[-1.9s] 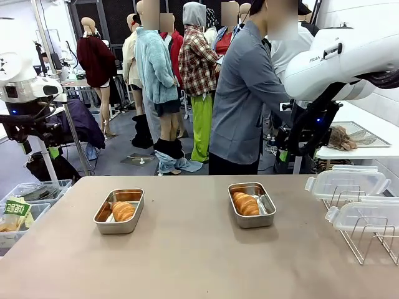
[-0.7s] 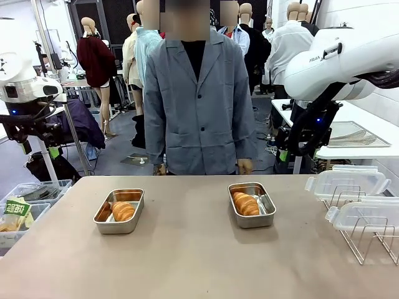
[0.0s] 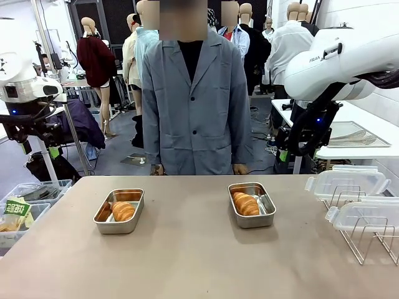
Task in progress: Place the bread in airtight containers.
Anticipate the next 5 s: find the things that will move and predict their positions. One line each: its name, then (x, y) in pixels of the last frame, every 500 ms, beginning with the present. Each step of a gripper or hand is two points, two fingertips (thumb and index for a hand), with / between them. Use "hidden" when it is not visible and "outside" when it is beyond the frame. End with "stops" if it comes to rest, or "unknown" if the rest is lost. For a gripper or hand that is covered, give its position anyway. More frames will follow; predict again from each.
clear plastic snap lid: (372, 216) (372, 216) (372, 216) (372, 216) (372, 216) (372, 215) (373, 215) (370, 210) (364, 193) (344, 161) (292, 125)
hand on the left: (161, 174)/(158, 180) (176, 174)/(173, 181) (180, 175)/(176, 183) (178, 176)/(175, 184) (177, 177)/(173, 184) (176, 177)/(173, 184) (176, 177)/(173, 184) (177, 177)/(173, 184) (177, 177)/(174, 184) (178, 177)/(174, 184) (180, 174)/(177, 182)
hand on the right: (236, 173)/(240, 178) (245, 174)/(249, 179) (247, 175)/(251, 181) (246, 176)/(250, 182) (245, 176)/(249, 182) (244, 176)/(247, 182) (244, 176)/(247, 182) (244, 176)/(248, 182) (244, 176)/(248, 182) (244, 176)/(248, 182) (247, 174)/(251, 179)
robot's right gripper: (311, 158)/(284, 159) (315, 162)/(292, 168) (343, 185)/(344, 200) (343, 185)/(347, 201) (347, 192)/(359, 209) (345, 201)/(352, 220) (349, 206)/(353, 218) (351, 209)/(352, 211) (354, 195)/(355, 196) (338, 154)/(339, 156) (279, 118)/(279, 120)

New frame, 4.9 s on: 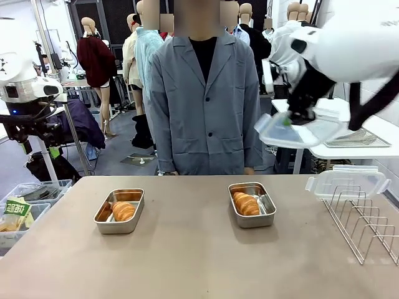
clear plastic snap lid: (300, 128) (256, 114) (250, 113) (243, 112) (243, 120) (209, 112) (181, 125) (188, 130) (211, 153) (233, 176) (251, 196)
hand on the left: (178, 177)/(174, 184) (191, 164)/(189, 172) (205, 140)/(207, 146) (220, 116)/(225, 121) (223, 114)/(234, 120) (186, 94)/(190, 111) (165, 121)/(168, 130) (172, 129)/(177, 135) (195, 152)/(194, 158) (218, 174)/(210, 180) (236, 194)/(224, 199)
hand on the right: (244, 175)/(248, 181) (256, 169)/(261, 172) (258, 148)/(257, 152) (260, 128)/(252, 132) (262, 126)/(252, 130) (223, 92)/(220, 100) (208, 117)/(204, 134) (201, 124)/(201, 133) (224, 148)/(229, 153) (246, 171)/(257, 173) (263, 191)/(279, 191)
robot's right gripper: (290, 126)/(290, 128) (246, 107)/(246, 108) (233, 98)/(233, 100) (227, 103)/(227, 105) (257, 106)/(258, 113) (305, 117)/(319, 125) (318, 124)/(334, 132) stops

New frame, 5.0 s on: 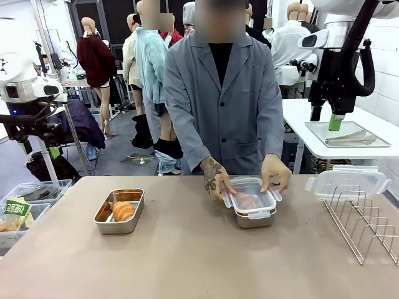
hand on the left: (236, 194)/(224, 199) (237, 196)/(223, 205) (236, 197)/(231, 207) (250, 197)/(248, 212) (264, 197)/(266, 218) (173, 164)/(167, 169) (160, 172)/(156, 179) (161, 174)/(157, 181) (170, 175)/(165, 181) (175, 175)/(170, 182) (174, 175)/(170, 182)
hand on the right: (263, 191)/(279, 191) (264, 194)/(282, 197) (266, 194)/(274, 199) (258, 187)/(267, 192) (251, 181)/(259, 186) (243, 170)/(252, 170) (232, 173)/(237, 178) (233, 175)/(237, 180) (239, 175)/(243, 181) (243, 175)/(247, 181) (244, 175)/(247, 181)
robot's right gripper: (316, 122)/(332, 130) (316, 122)/(332, 130) (316, 122)/(332, 130) (316, 122)/(332, 130) (316, 122)/(332, 130) (313, 130)/(327, 140) (311, 153)/(324, 163) (319, 167)/(325, 179) (323, 171)/(326, 184) (328, 170)/(330, 184) (331, 177)/(331, 188)

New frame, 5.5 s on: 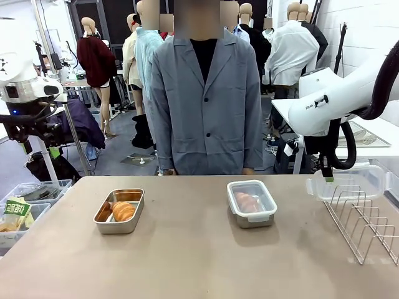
clear plastic snap lid: (349, 182) (334, 154) (319, 127) (304, 99) (243, 96) (236, 97) (233, 102) (209, 119) (182, 146) (178, 144) (176, 145)
hand on the left: (174, 175)/(170, 182) (175, 175)/(172, 181) (177, 174)/(173, 181) (178, 174)/(175, 181) (206, 102)/(218, 127) (207, 98)/(225, 103) (204, 101)/(221, 109) (179, 110)/(190, 126) (171, 141)/(173, 149) (170, 141)/(174, 148) (166, 138)/(165, 149)
hand on the right: (243, 176)/(247, 182) (244, 175)/(248, 181) (244, 175)/(249, 181) (245, 175)/(249, 181) (269, 108)/(266, 128) (259, 96)/(250, 100) (254, 97)/(246, 102) (221, 98)/(218, 107) (199, 121)/(199, 150) (192, 140)/(194, 147) (189, 141)/(191, 149)
robot's right gripper: (331, 180)/(331, 183) (332, 174)/(332, 175) (329, 141)/(329, 142) (286, 98)/(286, 99) (234, 93)/(234, 94) (224, 94)/(225, 95) (233, 91)/(236, 98) (281, 81)/(295, 92) (319, 107)/(338, 114) stops

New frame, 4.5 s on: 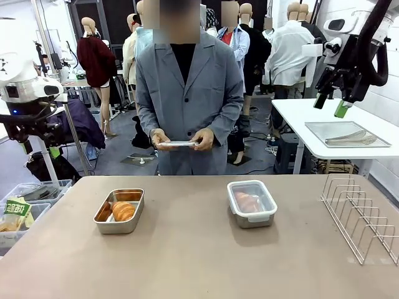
clear plastic snap lid: (178, 144) (176, 145) (149, 158) (135, 176) (124, 196) (119, 204) stops
hand on the left: (170, 141)/(174, 148) (166, 138)/(165, 149) (140, 153)/(129, 158) (126, 171)/(113, 175) (113, 190)/(102, 195) (109, 195)/(101, 202) (122, 185)/(112, 190) (135, 175)/(124, 178) (149, 171)/(139, 171) (158, 174)/(154, 181) (163, 174)/(159, 180)
hand on the right: (192, 140)/(194, 147) (189, 141)/(191, 149) (164, 154)/(168, 161) (150, 172)/(157, 179) (139, 191)/(149, 198) (138, 197)/(143, 208) (147, 187)/(152, 197) (155, 176)/(160, 185) (200, 161)/(204, 169) (234, 173)/(239, 179) (231, 174)/(236, 181)

